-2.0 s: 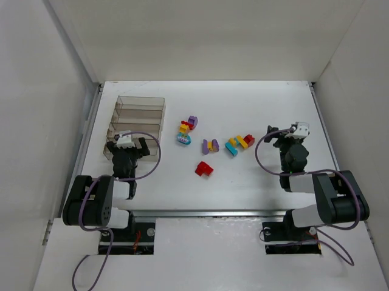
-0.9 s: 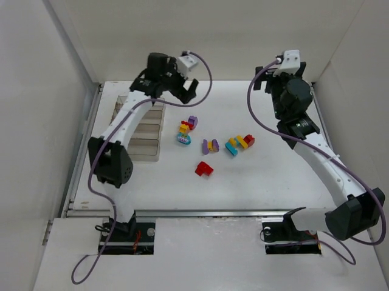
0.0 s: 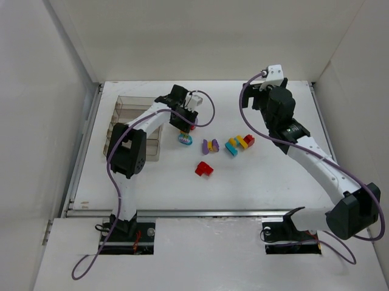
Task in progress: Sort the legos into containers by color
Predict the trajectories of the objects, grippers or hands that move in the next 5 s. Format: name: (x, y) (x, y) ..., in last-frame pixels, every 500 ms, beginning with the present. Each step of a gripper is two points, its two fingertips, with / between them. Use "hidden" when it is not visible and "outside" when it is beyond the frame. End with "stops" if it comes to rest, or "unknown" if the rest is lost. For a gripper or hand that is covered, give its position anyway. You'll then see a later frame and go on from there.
rounded purple lego: (193, 121) (198, 116) (205, 101) (210, 106) (213, 110) (213, 108) (214, 104) (217, 99) (221, 94) (221, 93) (223, 78)
small red lego: (189, 126) (192, 120) (198, 103) (205, 111) (209, 116) (208, 115) (210, 111) (212, 106) (216, 99) (216, 99) (217, 84)
yellow lego with orange print: (185, 130) (188, 124) (193, 109) (198, 116) (201, 119) (201, 118) (196, 121) (187, 133) (174, 145) hidden (178, 144)
rounded teal lego: (185, 139) (186, 134) (190, 121) (194, 128) (196, 132) (195, 130) (190, 132) (181, 143) (169, 152) (174, 153) (174, 153)
robot's left gripper: (183, 128)/(189, 132) (184, 126)/(190, 129) (187, 108)/(192, 114) (196, 118)/(197, 124) (198, 116)/(198, 122) (197, 115)/(197, 120) (193, 116)/(195, 121) (183, 129)/(186, 133) (170, 142)/(175, 145) (172, 139)/(183, 150) (170, 84)/(187, 103)
robot's right gripper: (244, 90)/(268, 87) (240, 96)/(263, 92) (228, 94)/(241, 87) (225, 103)/(227, 87) (214, 108)/(217, 95) (212, 111)/(212, 105) (213, 107)/(214, 103) (216, 101)/(218, 98) (219, 95)/(223, 92) (220, 94)/(224, 92) (221, 79)/(226, 77)

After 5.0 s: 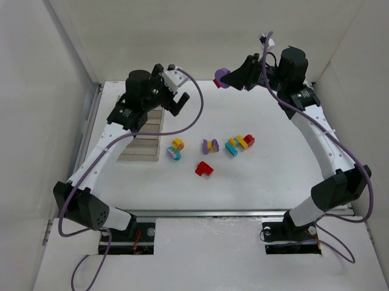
rounded purple lego: (223, 78) (218, 74) (208, 81) (206, 85) (206, 87) (219, 78) (218, 80) (213, 86) (203, 109) (193, 120) (184, 122)
small red lego: (217, 83) (211, 79) (200, 85) (198, 89) hidden hidden hidden hidden (138, 149) stops
robot's left gripper: (170, 81)/(188, 100) (191, 79)/(207, 104) (196, 80)/(209, 100) (199, 83)/(206, 94) (197, 88)/(203, 96) (158, 113)/(164, 119) (139, 143)/(145, 147) (134, 139)/(149, 149) (168, 103)/(177, 125) (189, 111)/(191, 133) (192, 119)/(192, 127)
robot's right gripper: (222, 78)/(226, 76) (215, 72)/(219, 73) (205, 81)/(209, 82) (204, 85)/(208, 85) (205, 86)/(209, 87) (220, 75)/(225, 76) (213, 80)/(218, 81) (211, 86)/(216, 86) (202, 115)/(204, 108) (193, 124)/(194, 115) (191, 127)/(192, 118)

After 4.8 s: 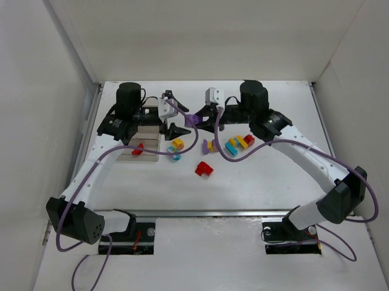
rounded purple lego: (193, 121) (173, 123) (154, 126) (142, 127) (150, 136) hidden hidden (150, 136) stops
yellow lego with orange print: (178, 144) (178, 144) (178, 144) (178, 144) (178, 144) (178, 144) (179, 143) (180, 141) (184, 119) (188, 92) (187, 91)
rounded teal lego: (174, 153) (174, 153) (174, 153) (174, 153) (174, 153) (174, 153) (174, 152) (176, 149) (182, 129) (187, 105) (186, 103)
robot's left gripper: (190, 111)/(192, 131) (190, 118)/(191, 127) (147, 123)/(153, 126) (135, 134)/(141, 135) (128, 127)/(146, 133) (164, 118)/(176, 135) (173, 137)/(184, 152) (178, 140)/(182, 145) (177, 104)/(183, 107) (183, 88)/(190, 90) (182, 87)/(189, 89)
robot's right gripper: (192, 126)/(192, 117) (192, 134)/(193, 110) (197, 128)/(205, 106) (197, 126)/(206, 104) (196, 126)/(206, 104) (203, 110)/(222, 97) (207, 112)/(227, 101) (210, 113)/(229, 102) (210, 114)/(229, 103) (189, 105)/(205, 96) (182, 108)/(198, 102)

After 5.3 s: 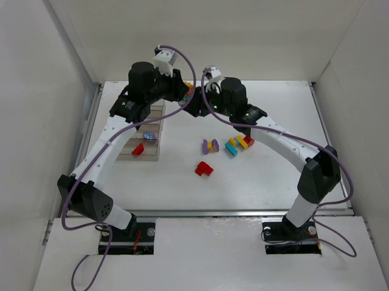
yellow lego with orange print: (187, 90) (166, 87) (143, 106) (143, 118) hidden (139, 119) stops
rounded teal lego: (185, 102) (184, 103) (186, 107) (186, 110) (187, 114) (189, 114) (186, 112) (172, 101) (153, 92) (141, 98) (133, 107)
robot's left gripper: (182, 85)/(189, 88) (153, 74)/(161, 75) (138, 111)/(144, 112) (134, 115)/(151, 120) (146, 96)/(154, 115) (185, 105)/(184, 126) (189, 111)/(188, 120) (170, 101)/(173, 107) (146, 94)/(151, 98) (141, 94)/(146, 98) (142, 90)/(152, 103)
robot's right gripper: (182, 106)/(188, 104) (182, 113)/(187, 111) (184, 113)/(189, 111) (183, 115)/(188, 113) (189, 122)/(192, 115) (187, 121)/(189, 112) (187, 123)/(189, 114) (190, 126)/(200, 106) (198, 121)/(212, 105) (201, 119)/(215, 103) (200, 116)/(216, 102)

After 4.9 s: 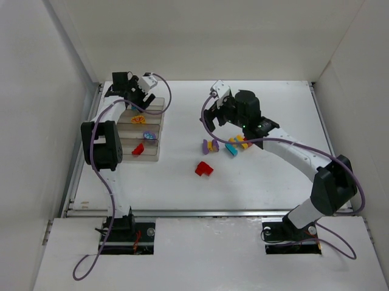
rectangular purple lego: (205, 147) (205, 147) (205, 147) (205, 147) (205, 147) (204, 141) (205, 122) (201, 115) (199, 114) (198, 114) (191, 119)
small yellow lego: (210, 146) (210, 146) (210, 146) hidden hidden (209, 141) (210, 124) (206, 117) hidden hidden (194, 122)
robot's left gripper: (138, 93)/(149, 105) (175, 89)/(181, 107) (172, 116)/(179, 130) (167, 115)/(175, 130) (166, 116)/(174, 131) (165, 117)/(172, 132) (171, 104)/(176, 125) (197, 111)/(199, 125) (200, 115)/(203, 121) (202, 119)/(203, 121) (189, 114)/(191, 117)
robot's right gripper: (200, 118)/(214, 103) (209, 112)/(227, 102) (212, 145)/(220, 127) (214, 157)/(215, 140) (213, 151)/(213, 145) (213, 147)/(214, 141) (214, 124)/(216, 117) (207, 122)/(210, 113) (206, 123)/(209, 114) (207, 124)/(210, 115) (211, 132)/(213, 124)

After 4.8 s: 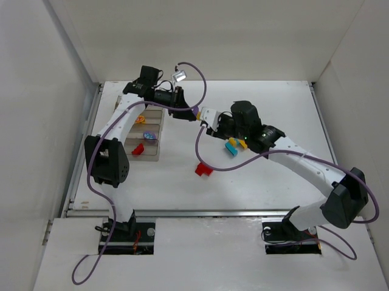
rectangular purple lego: (194, 112) (185, 127) (179, 133) (178, 128) (181, 118) (180, 128) (178, 150) (177, 153) stops
small yellow lego: (199, 115) (189, 131) (182, 138) (182, 133) (185, 122) (183, 132) (179, 154) (178, 158) stops
curved purple lego: hidden hidden (209, 116) (206, 115) (206, 114) (206, 112) (205, 111) (210, 104) (214, 96) (200, 98) (194, 100)
robot's left gripper: (195, 116)/(197, 118) (182, 119)/(185, 123) (173, 140)/(177, 145) (175, 127)/(178, 133) (181, 115)/(184, 121) (176, 140)/(179, 146) (173, 152)/(177, 156) (173, 151)/(179, 160) (170, 92)/(179, 116) (188, 87)/(197, 110) (191, 94)/(193, 100)
robot's right gripper: (209, 129)/(212, 121) (208, 130)/(211, 122) (205, 120)/(209, 112) (200, 119)/(204, 111) (200, 118)/(204, 110) (199, 115)/(203, 108) (200, 115)/(203, 107) (200, 114)/(204, 107) (208, 97)/(214, 91) (191, 100)/(195, 93) (187, 101)/(191, 95)

